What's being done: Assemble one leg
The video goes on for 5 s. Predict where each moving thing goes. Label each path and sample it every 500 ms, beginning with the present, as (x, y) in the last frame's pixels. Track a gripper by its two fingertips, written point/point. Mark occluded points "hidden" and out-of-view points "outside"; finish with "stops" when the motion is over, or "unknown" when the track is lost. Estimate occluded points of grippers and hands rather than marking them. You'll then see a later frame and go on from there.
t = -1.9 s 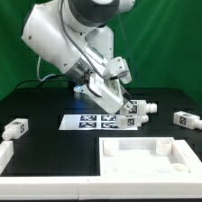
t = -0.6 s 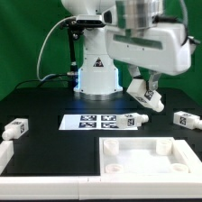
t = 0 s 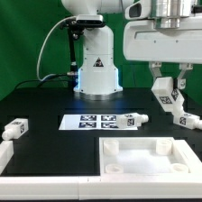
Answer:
white table leg with tags: (168, 96) (173, 108) (179, 119) (173, 127) (173, 129) (178, 128) (179, 133) (186, 141) (183, 147) (181, 149) (180, 150)
gripper: (162, 86)/(175, 88) (158, 96)/(174, 98) (183, 106)/(200, 103) (164, 113)/(181, 114) (156, 122)/(173, 123) (170, 114)/(188, 117) (169, 119)/(186, 121) (176, 126)/(193, 129) (174, 132)/(191, 135) (175, 135)/(191, 138) (165, 132)/(200, 139)

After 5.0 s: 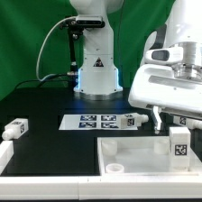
gripper: (165, 132)/(200, 139) (143, 93)/(183, 97) (139, 94)/(180, 96) (150, 104)/(189, 103) (163, 118)/outside (162, 126)/outside (164, 138)/outside (173, 139)/(191, 141) (172, 140)/(189, 142) (169, 140)/(182, 145) (171, 139)/(178, 145)

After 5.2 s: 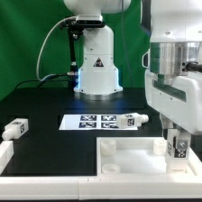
gripper: (169, 138)/(180, 147) (156, 134)/(191, 145) (155, 139)/(194, 145) (155, 139)/(195, 140) (166, 139)/(183, 140) (166, 139)/(182, 142) (166, 137)/(173, 142) (165, 136)/(175, 143) (167, 137)/(200, 143) (162, 147)/(200, 150) (169, 147)/(191, 149)

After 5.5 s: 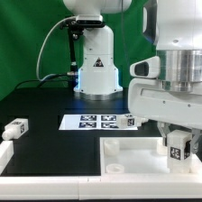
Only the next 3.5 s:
gripper: (173, 146)/(187, 150) (178, 144)/(183, 150) (175, 141)/(186, 151) (166, 139)/(199, 148) (163, 142)/outside (174, 143)/(190, 146) (167, 142)/(174, 147) (176, 142)/(176, 148)

